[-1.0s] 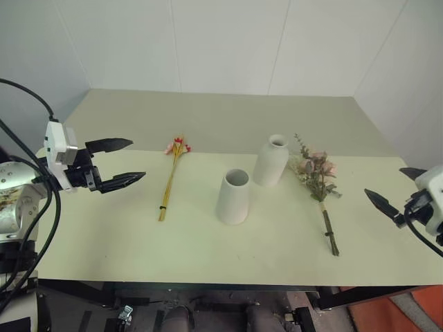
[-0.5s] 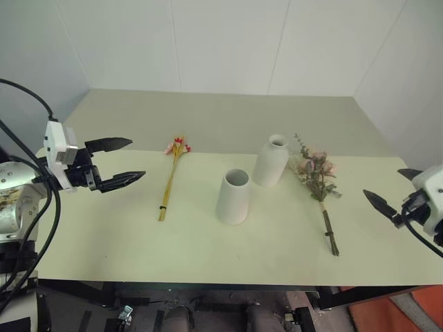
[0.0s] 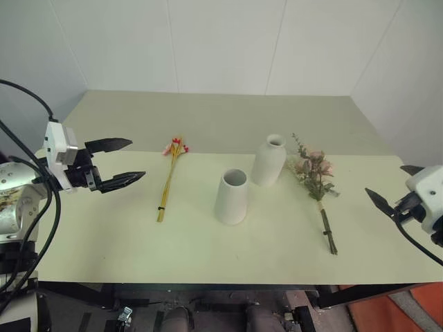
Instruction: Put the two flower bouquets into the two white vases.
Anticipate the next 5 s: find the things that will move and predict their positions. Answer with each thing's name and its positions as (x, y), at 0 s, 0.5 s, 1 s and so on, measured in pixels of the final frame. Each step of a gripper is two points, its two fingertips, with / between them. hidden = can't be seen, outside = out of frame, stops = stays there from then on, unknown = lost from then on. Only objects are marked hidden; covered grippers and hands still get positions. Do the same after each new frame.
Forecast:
pink rose bouquet: (316, 183) (316, 183) (316, 182) (316, 181) (344, 86) (323, 21) (304, 36) (289, 66) (287, 93) stops
left gripper: (133, 142)/(146, 172) (168, 138)/(174, 174) (187, 143)/(188, 181) (189, 145)/(191, 183) (177, 134)/(183, 173) (173, 136)/(181, 174) (172, 136)/(180, 174) (171, 136)/(179, 174) (169, 129)/(182, 158) (166, 146)/(179, 150) (167, 167)/(175, 173)
right gripper: (365, 187)/(399, 167) (323, 187)/(349, 165) (309, 202)/(324, 176) (314, 200)/(320, 185) (341, 114)/(347, 112) (304, 48)/(313, 48) (286, 71)/(295, 72) (265, 104)/(285, 102) (267, 134)/(293, 127) (289, 173)/(312, 158) (309, 211)/(328, 188)

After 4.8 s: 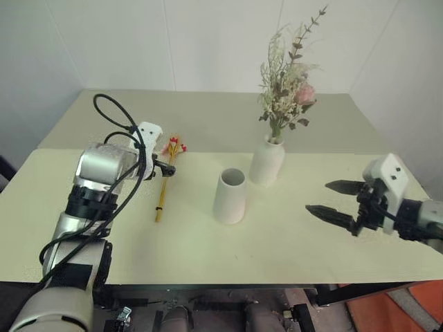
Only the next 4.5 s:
yellow wheat bouquet with red flowers: (169, 173) (169, 173) (175, 133) (170, 58) (204, 56) (229, 78) (239, 110) (246, 130) stops
left gripper: (165, 165)/(174, 172) (169, 171)/(176, 174) (172, 142)/(177, 144) (168, 43)/(172, 44) (207, 54)/(211, 56) (232, 84)/(236, 91) (236, 116)/(240, 136) (221, 140)/(226, 164) (167, 139)/(177, 167) (134, 138)/(148, 167)
right gripper: (305, 207)/(325, 185) (314, 218)/(334, 194) (325, 229)/(346, 205) (340, 238)/(362, 212) (347, 240)/(369, 215) (348, 238)/(373, 214) (349, 233)/(375, 210) (350, 227)/(377, 206) (351, 211)/(378, 190) (351, 200)/(377, 178)

